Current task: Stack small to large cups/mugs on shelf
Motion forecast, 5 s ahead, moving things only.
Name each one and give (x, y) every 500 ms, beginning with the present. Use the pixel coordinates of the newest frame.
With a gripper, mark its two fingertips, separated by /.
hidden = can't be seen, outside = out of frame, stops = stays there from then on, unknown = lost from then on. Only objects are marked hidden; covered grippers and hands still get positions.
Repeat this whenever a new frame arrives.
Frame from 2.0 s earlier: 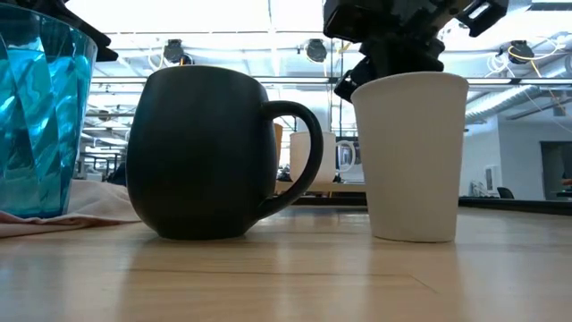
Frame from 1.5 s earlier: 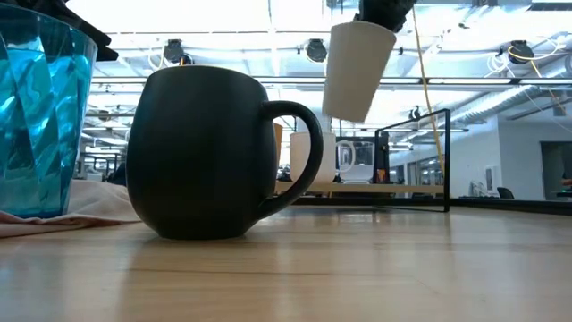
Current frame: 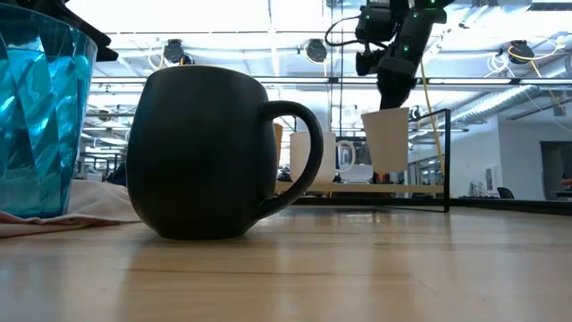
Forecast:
beige cup: (386, 140) (385, 148) (385, 150) stops
robot's right gripper: (382, 121)/(382, 121) (380, 131)/(380, 131) (381, 131)/(381, 131) (381, 131)/(381, 131) (382, 132)/(382, 132) (382, 132)/(382, 133) (382, 132)/(383, 133) (380, 124)/(381, 126) (371, 80)/(372, 82) outside outside

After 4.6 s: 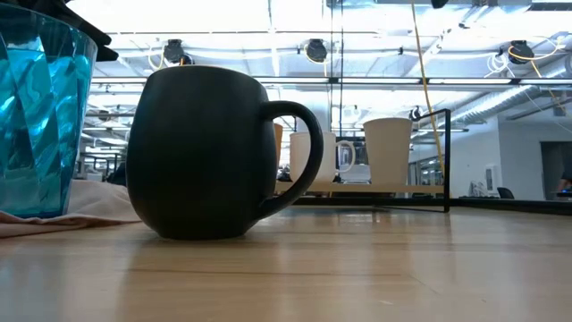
black mug: (214, 152) (214, 152) (214, 152) (214, 152) (214, 152) (214, 152) (214, 152) (214, 152) (214, 152) (216, 151) (230, 145)
robot's right gripper: outside outside outside (274, 17)/(262, 36) (251, 18)/(239, 41) (239, 36)/(229, 64) (237, 35)/(229, 58) (218, 55)/(213, 84) (218, 80)/(211, 114) (223, 98)/(216, 126) (225, 113)/(222, 124)

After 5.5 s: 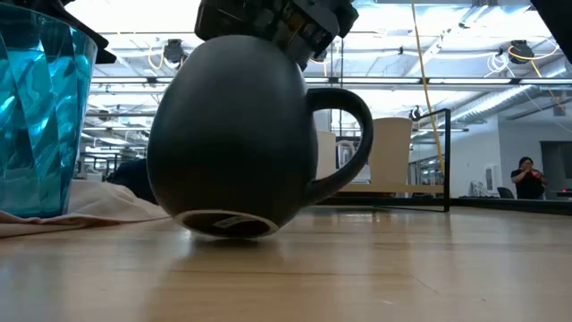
black mug: (247, 137) (277, 80) (313, 82) (328, 108) (328, 123) (327, 138) stops
robot's right gripper: (232, 126)/(232, 127) (254, 89)/(254, 90) (299, 75)/(299, 76) (318, 101)/(318, 101) (320, 123)/(320, 123) (319, 127)/(319, 127) (319, 127)/(319, 127) (318, 127)/(318, 127) (318, 127)/(318, 127) (318, 127)/(318, 127) (318, 133)/(318, 133)

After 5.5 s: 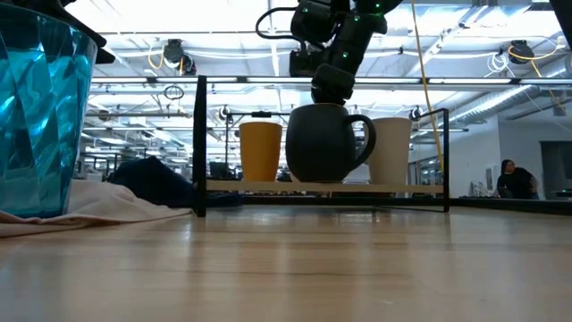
robot's left gripper: (115, 59)/(106, 44) (115, 59)/(106, 44) (115, 59)/(106, 44) (115, 59)/(106, 44) (115, 59)/(106, 44) (116, 56)/(107, 40) (121, 31)/(112, 11) outside outside (86, 25)/outside (61, 53)/(44, 35)
robot's right gripper: (317, 133)/(317, 133) (318, 133)/(317, 133) (318, 133)/(317, 133) (318, 132)/(317, 132) (318, 110)/(317, 111) (327, 34)/(326, 38) outside outside outside outside outside

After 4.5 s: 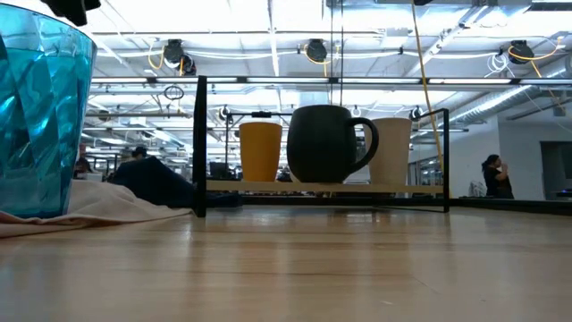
translucent blue tumbler: (30, 111) (30, 111) (30, 111) (30, 111) (26, 110) (24, 102) (63, 79) (145, 47) (202, 36) (220, 54) (239, 72)
robot's left gripper: (86, 25)/outside (61, 53)/(44, 35) (64, 67)/(48, 51) (72, 93)/(57, 80) (75, 108)/(61, 97) (53, 96)/(52, 95) (79, 53)/(79, 52) (155, 20)/(154, 20) (224, 4)/(223, 4) (248, 42)/(248, 42) (252, 59)/(252, 59)

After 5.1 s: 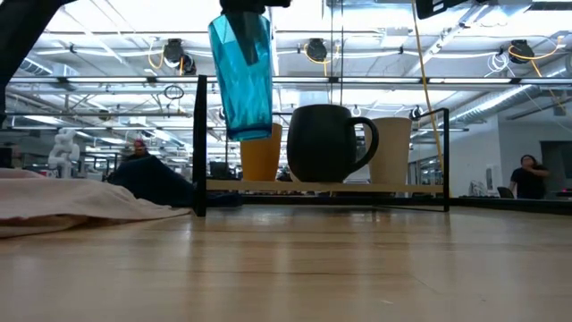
translucent blue tumbler: (243, 76) (245, 102) (246, 106) (248, 110) (248, 112) (243, 121) (245, 122) stops
robot's left gripper: (252, 63)/(252, 62) (255, 86)/(255, 86) (256, 92)/(256, 91) (258, 94)/(258, 94) (258, 97)/(258, 97) (255, 107)/(255, 107) (257, 109)/(257, 109) (258, 111)/(257, 110) (257, 113)/(253, 109) (252, 108)/(246, 102) (242, 45)/(238, 36)

